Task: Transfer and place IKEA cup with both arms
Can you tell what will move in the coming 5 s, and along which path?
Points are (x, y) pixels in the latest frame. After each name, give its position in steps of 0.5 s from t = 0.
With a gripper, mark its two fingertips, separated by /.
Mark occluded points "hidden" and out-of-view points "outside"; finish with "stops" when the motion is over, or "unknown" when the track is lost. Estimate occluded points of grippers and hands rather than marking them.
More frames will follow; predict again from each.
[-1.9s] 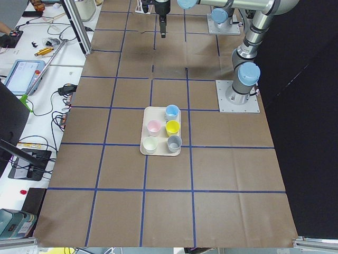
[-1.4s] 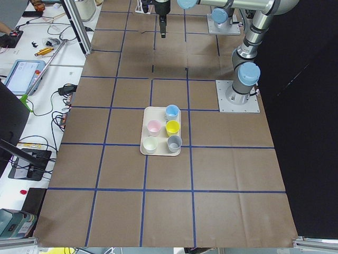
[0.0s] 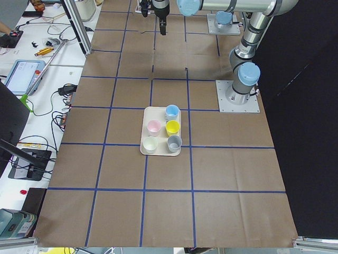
robot's left gripper: (164, 35)/(164, 20) (167, 29)/(165, 12) (165, 15)/outside outside outside outside outside outside outside outside (162, 9)/(162, 8)

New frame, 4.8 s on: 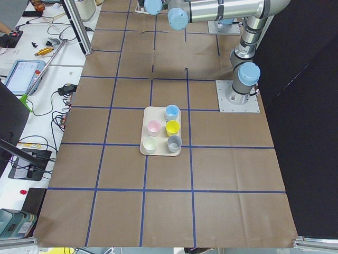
light blue cup: hidden (165, 49) (160, 64) (153, 86) (152, 99) (151, 111) (152, 112) stops
robot's left gripper: outside (165, 30)/(165, 29) (160, 62)/(160, 62) (150, 83)/(150, 83) (147, 102)/(147, 101) (153, 107)/(153, 107) (154, 106)/(154, 105) (151, 109)/(155, 100) (149, 91)/(155, 79) (151, 53)/(156, 43) (155, 37)/(159, 27)

